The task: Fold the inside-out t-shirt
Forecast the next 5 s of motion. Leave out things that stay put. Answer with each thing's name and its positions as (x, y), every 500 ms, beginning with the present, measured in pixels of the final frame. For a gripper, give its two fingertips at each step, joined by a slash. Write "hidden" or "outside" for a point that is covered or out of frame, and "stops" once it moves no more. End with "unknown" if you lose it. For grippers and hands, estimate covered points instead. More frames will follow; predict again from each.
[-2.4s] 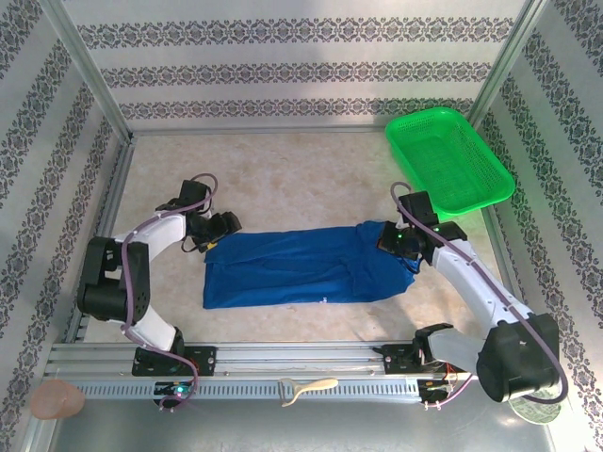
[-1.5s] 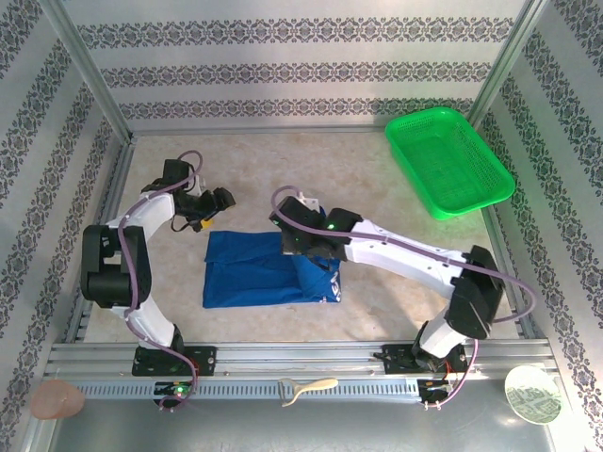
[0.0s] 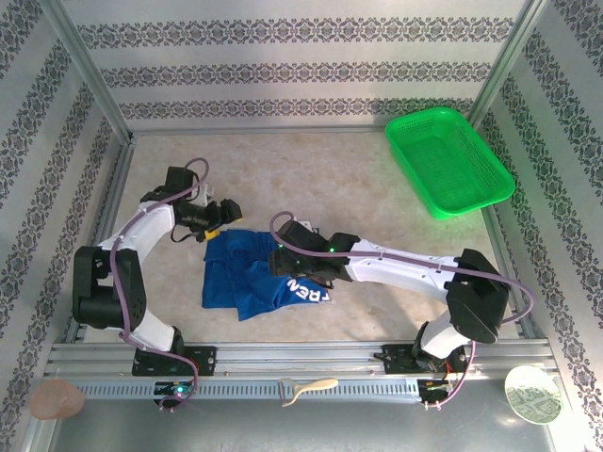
blue t-shirt: (263, 270) (263, 270) (260, 263) (255, 253) (254, 253) (256, 253) (276, 256) (288, 258) (288, 258) (289, 255) (289, 250)
robot's left gripper: (220, 231)/(240, 218) (220, 248)/(243, 238) (237, 214)/(237, 214) (233, 207)/(236, 206) (212, 189)/(226, 177) (228, 261)/(244, 246) (248, 220)/(264, 209) (260, 197)/(279, 188) (236, 248)/(258, 236) (234, 242)/(255, 229) (248, 228)/(248, 228)
robot's right gripper: (276, 263)/(299, 261) (270, 270)/(290, 269) (270, 269)/(271, 269) (208, 263)/(212, 262) (257, 233)/(276, 232) (304, 237)/(316, 238) (333, 274)/(333, 274) (339, 267)/(355, 276) (322, 208)/(341, 212) (310, 211)/(327, 214) (324, 210)/(324, 210)

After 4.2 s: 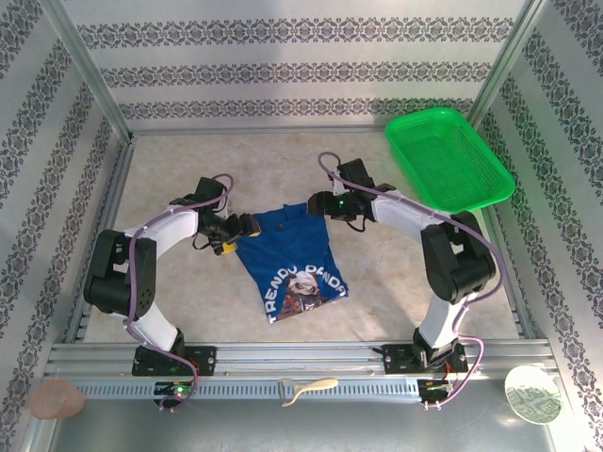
blue t-shirt: (288, 258) (289, 253) (289, 248) (291, 239) (292, 238) (292, 239) (291, 250) stops
robot's left gripper: (235, 246)/(256, 234) (239, 238)/(255, 228) (250, 212)/(250, 212) (254, 199)/(254, 199) (245, 197)/(261, 188) (268, 239)/(283, 228) (261, 271)/(276, 258) (223, 216)/(247, 201) (235, 235)/(261, 223) (242, 236)/(269, 225) (259, 237)/(274, 232)
robot's right gripper: (312, 208)/(330, 211) (314, 209)/(323, 211) (330, 204)/(330, 204) (332, 187)/(332, 187) (339, 191)/(350, 196) (310, 248)/(320, 252) (317, 276)/(325, 282) (349, 216)/(369, 228) (333, 223)/(355, 230) (317, 231)/(340, 236) (314, 232)/(331, 236)

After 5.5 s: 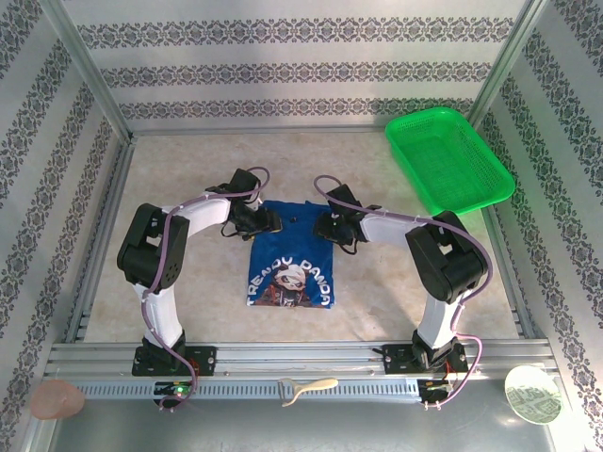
blue t-shirt: (291, 254) (291, 244) (290, 195) (292, 182) (294, 195) (295, 205) (296, 204) (295, 203) (290, 196) stops
robot's left gripper: (262, 235)/(277, 230) (270, 223)/(270, 223) (269, 166)/(270, 165) (266, 141)/(267, 141) (266, 219)/(266, 219) (265, 196)/(268, 195) (244, 196)/(262, 186) (279, 190)/(294, 181) (270, 185)/(285, 175) (248, 168)/(265, 155) (240, 199)/(263, 190)
robot's right gripper: (318, 231)/(329, 235) (326, 226)/(326, 226) (324, 179)/(324, 179) (325, 151)/(325, 151) (326, 233)/(326, 233) (327, 210)/(327, 210) (336, 202)/(346, 207) (316, 199)/(318, 199) (316, 182)/(318, 183) (321, 168)/(328, 174) (348, 182)/(361, 189)

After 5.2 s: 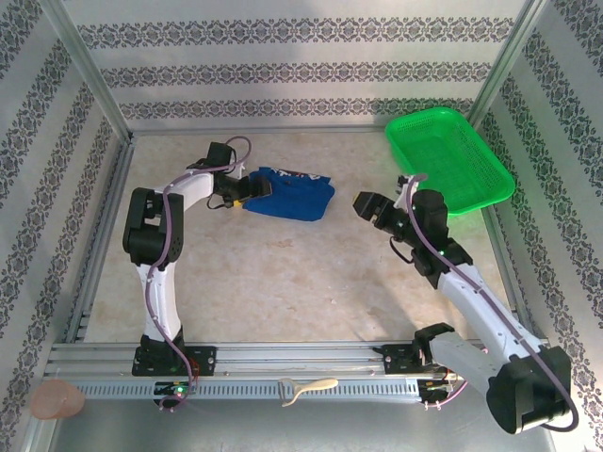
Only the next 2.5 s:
blue t-shirt: (288, 195) (258, 189) (228, 183) (210, 179) stops
robot's left gripper: (246, 201)/(268, 194) (252, 201)/(252, 201) (176, 185)/(190, 178) (149, 161)/(177, 148) (162, 222)/(194, 215) (178, 222)/(209, 221)
robot's right gripper: (356, 196)/(369, 203) (365, 218)/(379, 225) (365, 223)/(382, 232) (390, 203)/(422, 216) (395, 208)/(429, 213) (394, 215)/(427, 217)

